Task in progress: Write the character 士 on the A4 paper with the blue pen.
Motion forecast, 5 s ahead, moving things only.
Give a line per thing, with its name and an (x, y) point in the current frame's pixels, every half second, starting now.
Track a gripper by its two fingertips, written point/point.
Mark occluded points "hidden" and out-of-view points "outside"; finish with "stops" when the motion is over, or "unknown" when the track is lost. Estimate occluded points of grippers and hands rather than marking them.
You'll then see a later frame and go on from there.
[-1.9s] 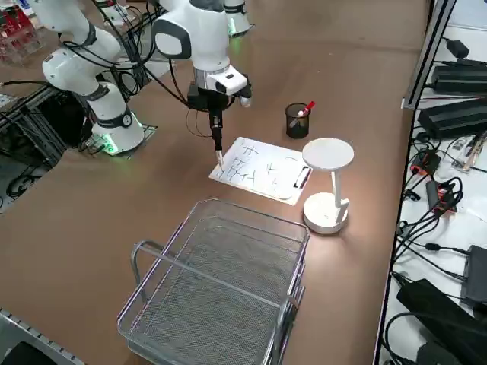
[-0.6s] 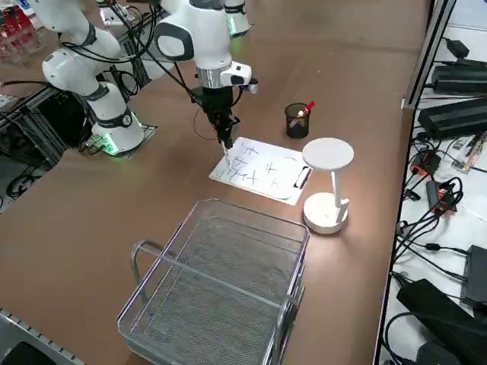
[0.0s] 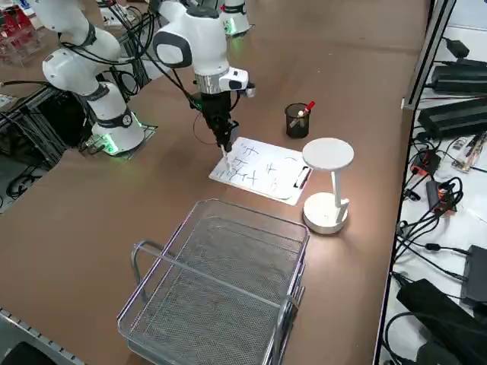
blue marker pen with white barrel: (224, 154) (224, 155) (223, 156) (221, 157) (220, 157) (218, 157) (216, 157) (214, 156) stops
gripper: (227, 151)/(223, 148) (224, 152)/(221, 150) (225, 153)/(221, 151) (224, 154)/(220, 152) (222, 154)/(218, 152) (220, 154)/(217, 152) (218, 154)/(214, 152) (216, 154)/(212, 151) stops

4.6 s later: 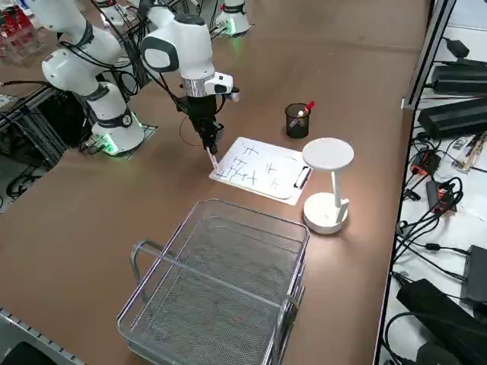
blue marker pen with white barrel: (211, 155) (212, 155) (213, 154) (223, 145) (233, 136) (243, 127) (268, 102) (291, 83) (302, 85) (303, 87) (299, 91)
gripper: (212, 153)/(209, 151) (213, 153)/(209, 150) (215, 151)/(211, 149) (222, 144)/(219, 142) (229, 136)/(225, 134) (241, 120)/(239, 117) (265, 95)/(265, 92) (290, 69)/(290, 66) (301, 73)/(302, 69) (301, 81)/(303, 77) (296, 82)/(298, 78)

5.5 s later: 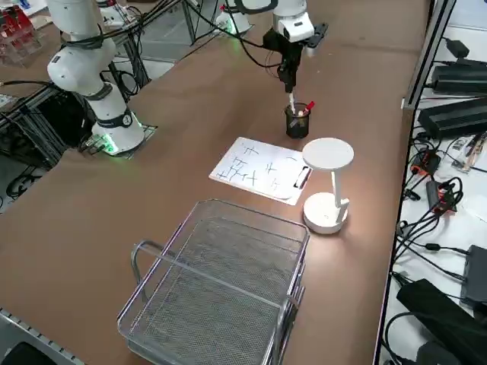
blue marker pen with white barrel: (291, 98) (292, 105) (293, 112) (294, 119) stops
gripper: (290, 91)/(292, 88) (292, 101)/(294, 98) (297, 103)/(298, 100) (292, 108)/(294, 105) (290, 111)/(293, 106) (287, 109)/(295, 94) (291, 84)/(301, 69) (284, 70)/(300, 53) (255, 66)/(278, 50) (218, 56)/(243, 38) (201, 54)/(224, 35)

